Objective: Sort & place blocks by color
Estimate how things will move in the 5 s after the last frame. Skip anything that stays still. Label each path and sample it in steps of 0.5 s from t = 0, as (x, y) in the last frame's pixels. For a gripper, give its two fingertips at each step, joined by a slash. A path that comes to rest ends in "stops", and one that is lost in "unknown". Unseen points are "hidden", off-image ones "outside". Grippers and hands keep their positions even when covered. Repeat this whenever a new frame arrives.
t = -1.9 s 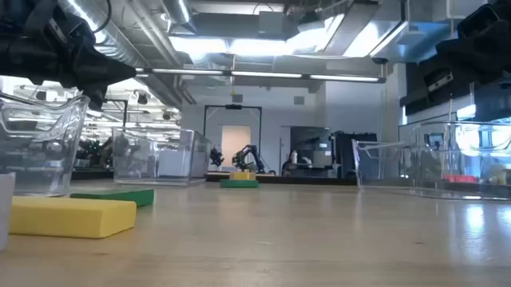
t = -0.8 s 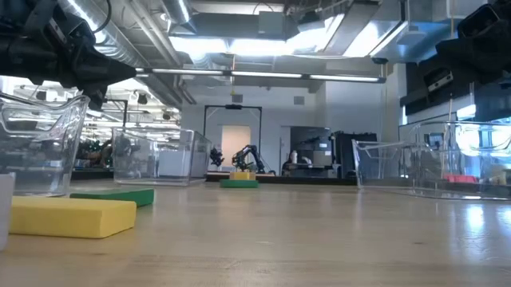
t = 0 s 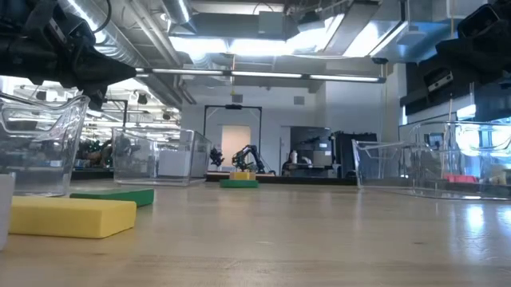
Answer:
robot's left gripper: (136, 73)/(136, 73) (136, 73)/(136, 73) (136, 73)/(136, 73) (136, 73)/(136, 73) (136, 73)/(136, 73) (136, 73)/(136, 73) (136, 73)/(136, 73) (136, 73)/(136, 73) (136, 73)/(136, 73) (136, 73)/(136, 73) outside

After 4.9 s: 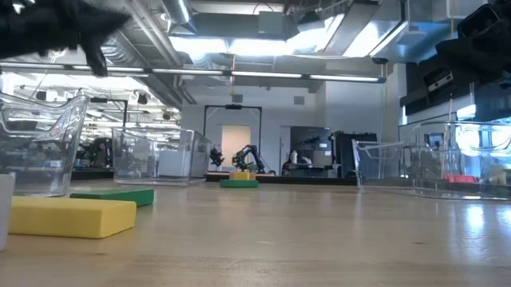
green rectangular block: (112, 197) (112, 197) (112, 197) (112, 197) (112, 197) (112, 197) (112, 197) (112, 197) (112, 197) (158, 197) (215, 198)
robot's left gripper: (132, 12)/(132, 12) outside outside (196, 24)/(166, 15) (150, 124)/(106, 120) (165, 165)/(125, 164) (171, 180)/(132, 179) (179, 181)/(138, 180) (166, 191)/(127, 190) (223, 190)/(187, 195) (285, 151)/(262, 159)

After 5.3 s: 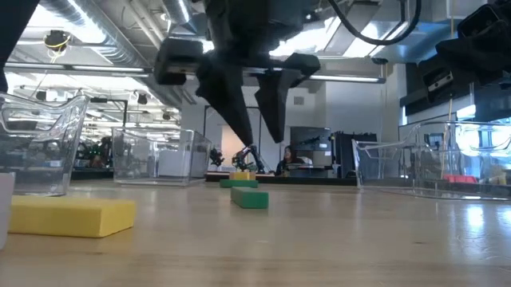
green rectangular block: (249, 198) (249, 198) (249, 198) (249, 198) (249, 198) (249, 198) (250, 198) (271, 147) (293, 49) hidden hidden
robot's left gripper: (275, 140)/(249, 143) (277, 140)/(247, 142) (279, 141)/(242, 145) (281, 142)/(243, 146) (272, 167)/(233, 175) (263, 195)/(223, 201) (245, 199)/(226, 201) (254, 154)/(244, 153) (280, 61)/(275, 53) (291, 5)/outside outside

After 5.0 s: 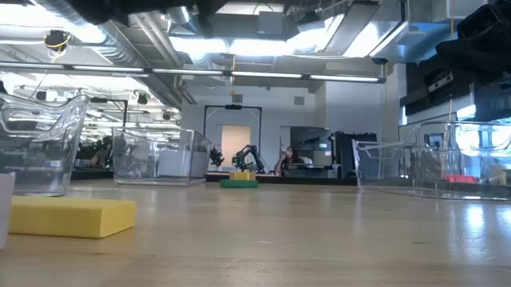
green rectangular block: hidden hidden hidden hidden hidden hidden hidden (176, 131) (174, 140) (170, 157) (165, 173)
robot's left gripper: outside outside outside outside outside outside (226, 22)/(228, 12) (171, 101)/(176, 100) (164, 146)/(166, 146) (159, 164)/(157, 166) (160, 157)/(156, 160)
robot's right gripper: (438, 49)/(437, 50) (438, 49)/(437, 50) (435, 3)/(433, 4) outside outside outside outside outside outside outside/(318, 1) outside

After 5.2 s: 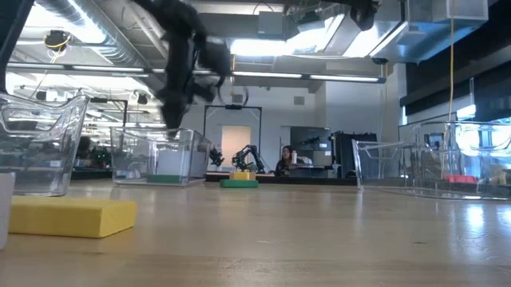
robot's left gripper: (175, 133)/(172, 135) (222, 29)/(228, 19) outside outside outside outside stops

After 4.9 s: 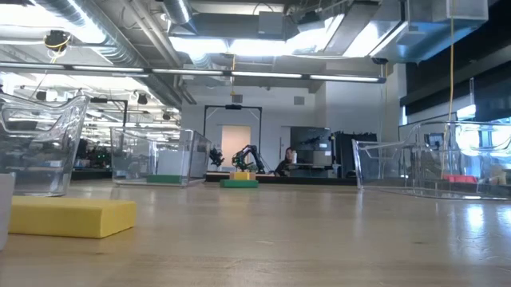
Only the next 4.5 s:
green rectangular block: hidden hidden hidden hidden hidden (381, 45) (311, 5) (299, 3) hidden hidden
robot's right gripper: outside outside outside outside outside (345, 22)/(345, 38) outside outside outside outside

